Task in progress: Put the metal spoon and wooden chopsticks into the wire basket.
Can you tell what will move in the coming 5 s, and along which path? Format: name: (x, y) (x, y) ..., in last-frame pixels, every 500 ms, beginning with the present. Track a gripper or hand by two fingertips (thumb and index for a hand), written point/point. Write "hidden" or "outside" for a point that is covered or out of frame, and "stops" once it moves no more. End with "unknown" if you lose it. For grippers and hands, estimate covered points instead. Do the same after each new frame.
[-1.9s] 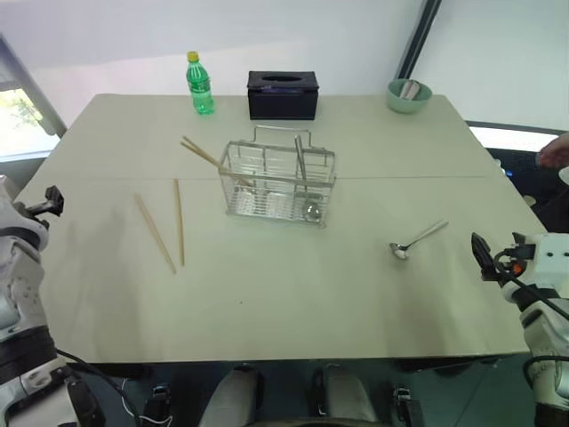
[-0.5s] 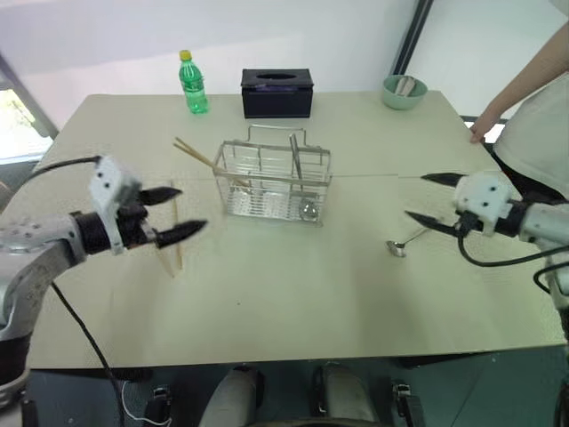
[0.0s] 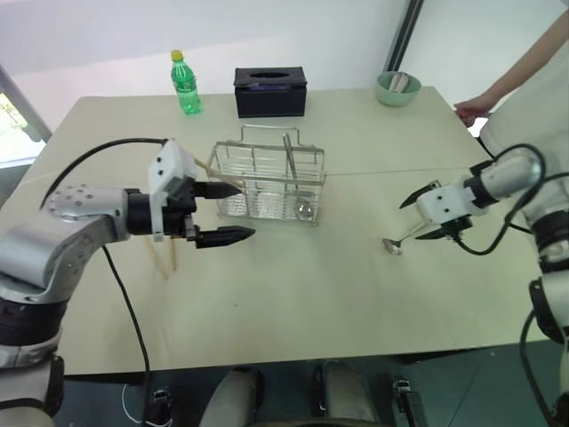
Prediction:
metal spoon: (411, 237) (411, 237) (407, 239) (384, 174) (360, 109) (335, 67) (308, 150) (299, 169) (308, 169) stops
wooden chopstick: (171, 226) (171, 226) (171, 226) (174, 225) (176, 223) (179, 222) (174, 224) (171, 226) (179, 222) stops
left gripper: (256, 231)/(243, 190) (265, 231)/(249, 192) (264, 237)/(247, 196) (263, 224)/(245, 184) (262, 212)/(243, 172) (261, 202)/(241, 163) (258, 193)/(235, 155) (167, 87)/(129, 82) (124, 139)/(83, 137) (135, 181)/(106, 181) (138, 198)/(129, 199)
right gripper: (414, 238)/(399, 208) (405, 251)/(390, 230) (397, 246)/(393, 242) (376, 176)/(375, 171) (356, 106)/(357, 100) (327, 61)/(331, 53) (310, 127)/(329, 112) (335, 164)/(345, 127) (327, 206)/(332, 166) (322, 223)/(328, 184) (323, 232)/(330, 194)
human hand on the left: (454, 105)/(456, 113) (443, 109)/(459, 115) (438, 108)/(454, 114) outside outside outside (441, 107)/(446, 117) (438, 110)/(443, 119) (450, 110)/(455, 121) (449, 113)/(453, 122) (453, 114)/(456, 123)
human hand on the right: outside outside outside outside outside (548, 288)/(555, 290) (538, 282)/(553, 282) (533, 279)/(546, 281) outside outside outside

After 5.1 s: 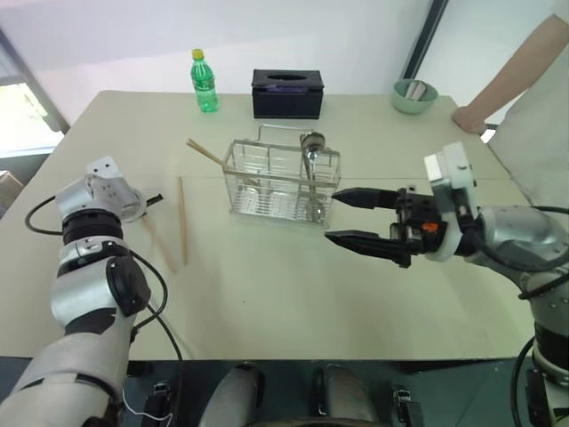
wooden chopstick: (156, 232) (138, 213) (169, 23) (241, 71) (239, 123) (247, 124) (243, 125) stops
wooden chopstick: (183, 221) (183, 221) (187, 220) (185, 220) (183, 221) (183, 221) (179, 222) (177, 222) (180, 221) (178, 222) (201, 154)
left gripper: (139, 201)/(133, 203) (116, 182)/(112, 184) outside (241, 16)/(236, 16) (260, 16)/(212, 25) (238, 11)/(189, 24) (174, 27)/(127, 27) (177, 159)/(138, 160) (185, 179)/(148, 180) (186, 199)/(162, 197) (205, 128)/(188, 127)
right gripper: (324, 234)/(331, 196) (325, 231)/(333, 194) (327, 230)/(336, 193) (327, 228)/(340, 194) (333, 210)/(349, 180) (327, 203)/(342, 174) (319, 208)/(333, 175) (321, 222)/(332, 185) (325, 230)/(333, 193) stops

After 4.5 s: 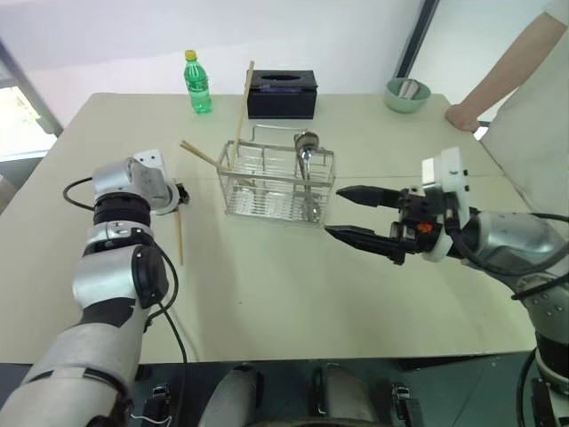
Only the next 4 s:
wooden chopstick: (178, 222) (201, 154) (224, 86) (250, 37) (247, 48) (245, 78) (250, 99) (254, 119) (256, 127)
left gripper: (186, 199)/(162, 197) (205, 128)/(188, 127) (225, 57)/(213, 56) (250, 0)/(244, 0) (251, 0)/(245, 0) (250, 52)/(244, 51) (222, 49)/(200, 41) (194, 47)/(157, 31) (178, 85)/(139, 61)
right gripper: (324, 228)/(335, 191) (323, 228)/(335, 193) (322, 228)/(335, 194) (323, 228)/(338, 194) (325, 224)/(340, 193) (325, 216)/(340, 184) (335, 209)/(350, 177) (345, 201)/(360, 171) (361, 189)/(377, 160)

